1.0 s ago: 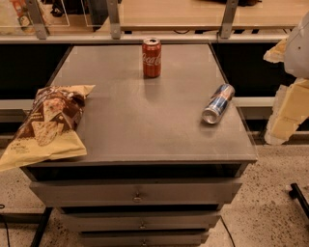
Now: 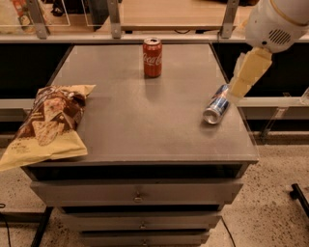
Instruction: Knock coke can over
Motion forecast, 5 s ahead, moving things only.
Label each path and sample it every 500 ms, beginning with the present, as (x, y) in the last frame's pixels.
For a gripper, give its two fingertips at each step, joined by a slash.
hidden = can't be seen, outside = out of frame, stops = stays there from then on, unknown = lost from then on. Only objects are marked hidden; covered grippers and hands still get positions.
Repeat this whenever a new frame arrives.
robot gripper: (231, 100)/(234, 35) (206, 73)/(211, 23) (179, 58)/(188, 18) (170, 59)/(180, 23) (161, 61)/(171, 28) (153, 63)/(162, 34) (144, 65)/(153, 41) (140, 68)/(148, 44) (138, 70)/(147, 47) (137, 67)/(145, 50) (138, 63)/(144, 49)

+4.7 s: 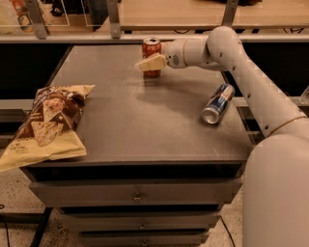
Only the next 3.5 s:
red Coca-Cola can: (152, 58) (153, 54) (154, 50) (152, 47) (150, 50) (150, 57) (153, 60) (144, 68)
robot gripper: (136, 67)/(144, 51) (139, 62)/(144, 48) (141, 56)/(145, 44) (141, 57)/(145, 45) (141, 63)/(144, 50) (146, 73)/(148, 58) (149, 76)/(151, 61) (150, 86)/(152, 62)

